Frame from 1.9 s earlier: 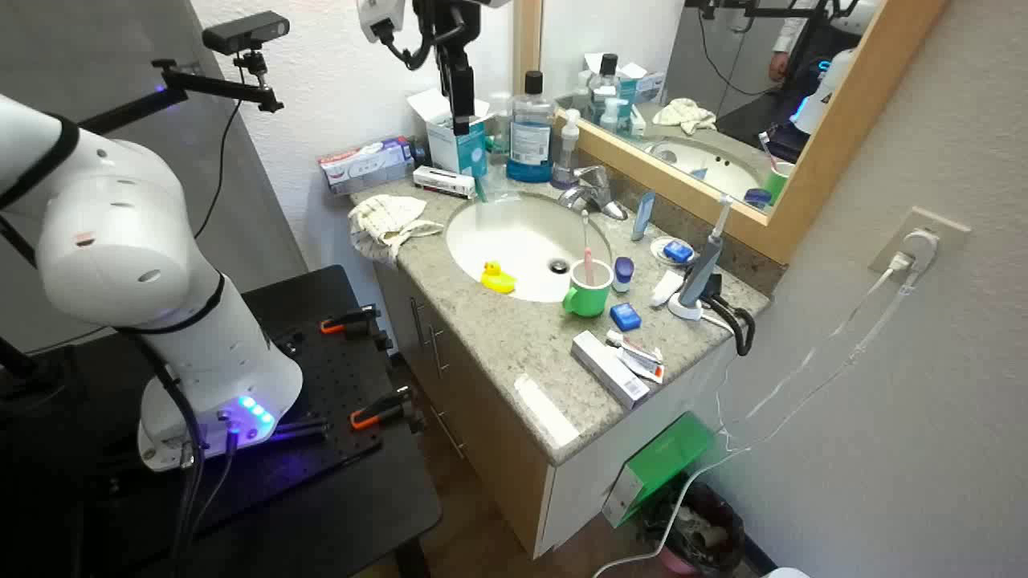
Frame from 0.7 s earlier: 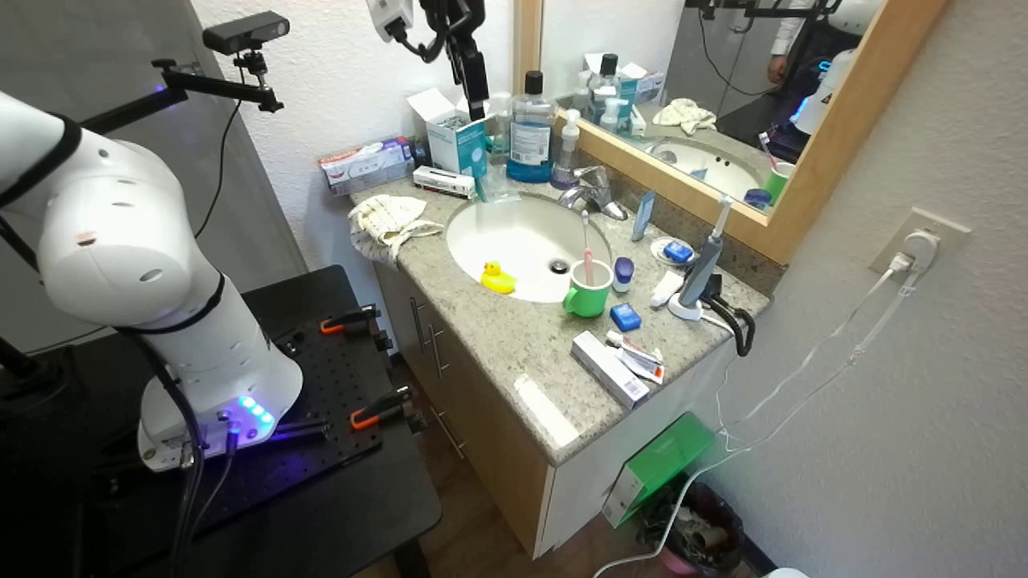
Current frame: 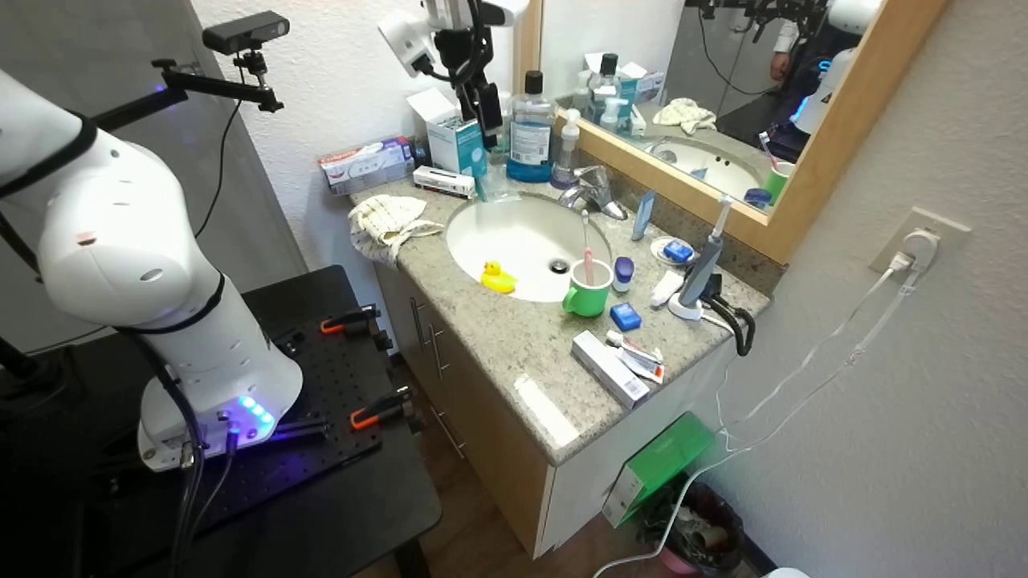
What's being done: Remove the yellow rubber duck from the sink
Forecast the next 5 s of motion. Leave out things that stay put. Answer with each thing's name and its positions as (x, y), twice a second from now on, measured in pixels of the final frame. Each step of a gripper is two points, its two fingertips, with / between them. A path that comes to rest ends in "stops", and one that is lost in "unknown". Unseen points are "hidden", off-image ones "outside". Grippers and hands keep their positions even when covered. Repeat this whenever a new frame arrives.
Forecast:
gripper: (492, 145)/(471, 120) (498, 165)/(476, 143) (506, 169)/(483, 147) (501, 190)/(479, 168) (502, 208)/(481, 185) (501, 224)/(481, 201) (496, 238)/(476, 216) (496, 238)/(476, 216) (494, 230)/(473, 209) (487, 240)/(468, 219) (485, 257)/(466, 235)

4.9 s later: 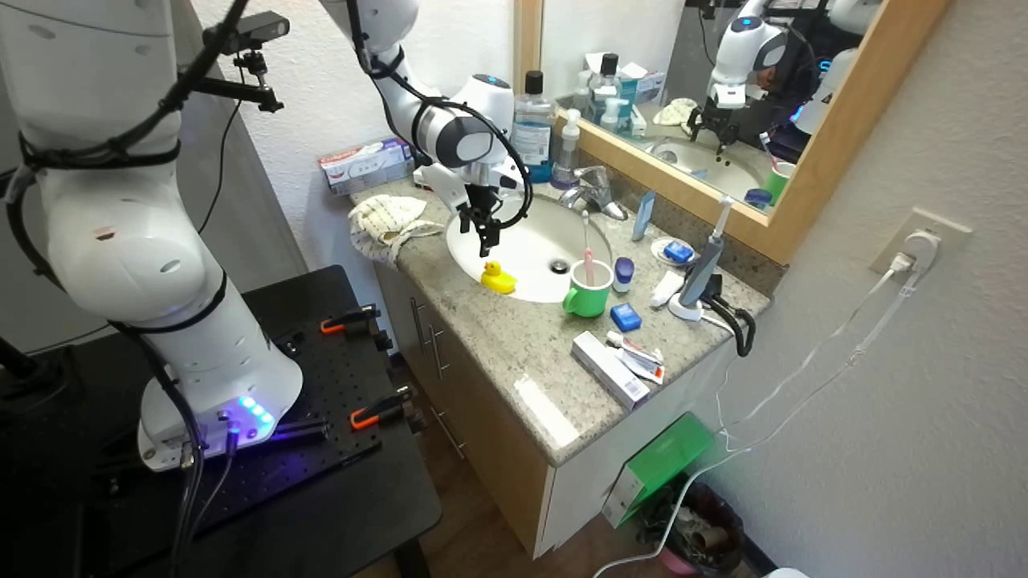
yellow rubber duck: (498, 279) (498, 279) (498, 279) (498, 279) (498, 279) (499, 279) (499, 279) (501, 278) (503, 275) (502, 266) (501, 255)
gripper: (485, 255)/(466, 234) (487, 263)/(469, 240) (492, 269)/(474, 247) (497, 269)/(479, 247) (500, 273)/(484, 251) (500, 281)/(486, 260) (497, 278)/(490, 268) (495, 273)/(493, 269) (499, 272)/(497, 268) (497, 261)/(494, 257) (496, 254)/(492, 250)

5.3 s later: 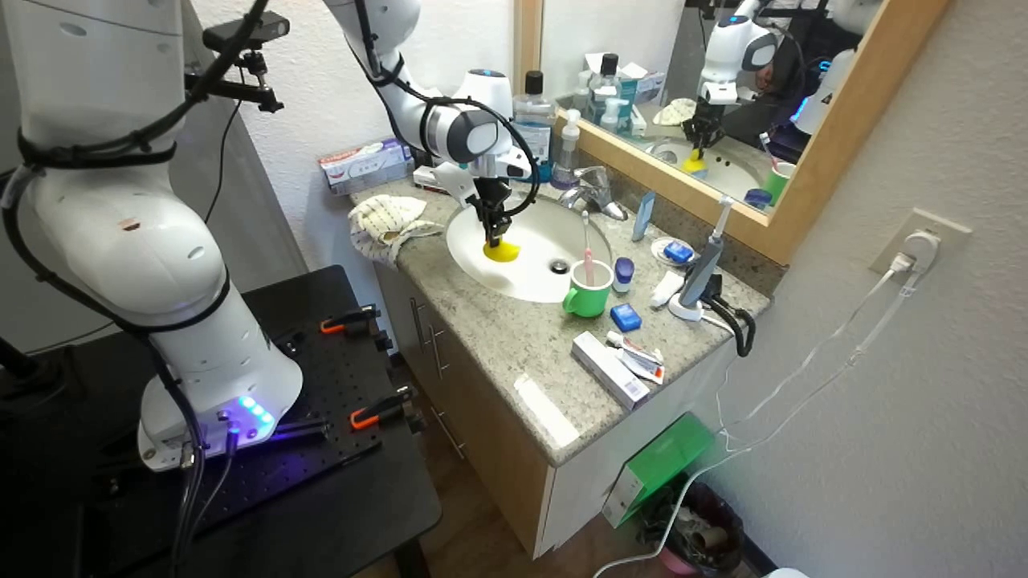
yellow rubber duck: (501, 249) (491, 252) (480, 256) (467, 260) (456, 263) stops
gripper: (495, 245)/(492, 241) (493, 236)/(490, 233) (473, 253)/(470, 250) (457, 254)/(455, 251) (447, 259)/(444, 255) (446, 260)/(444, 256) (440, 263)/(438, 259) (440, 264)/(438, 260) (440, 264)/(438, 260) (441, 264)/(439, 260) (443, 273)/(436, 258)

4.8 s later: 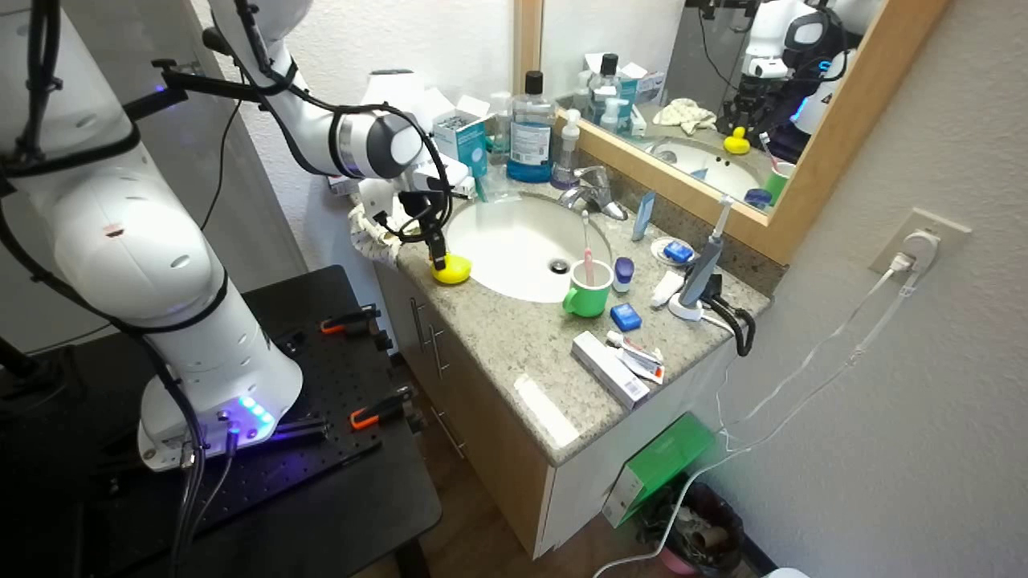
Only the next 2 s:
gripper: (442, 267)/(437, 258) (442, 280)/(433, 258) (449, 264)/(438, 242) (451, 223)/(439, 202) (450, 200)/(437, 180)

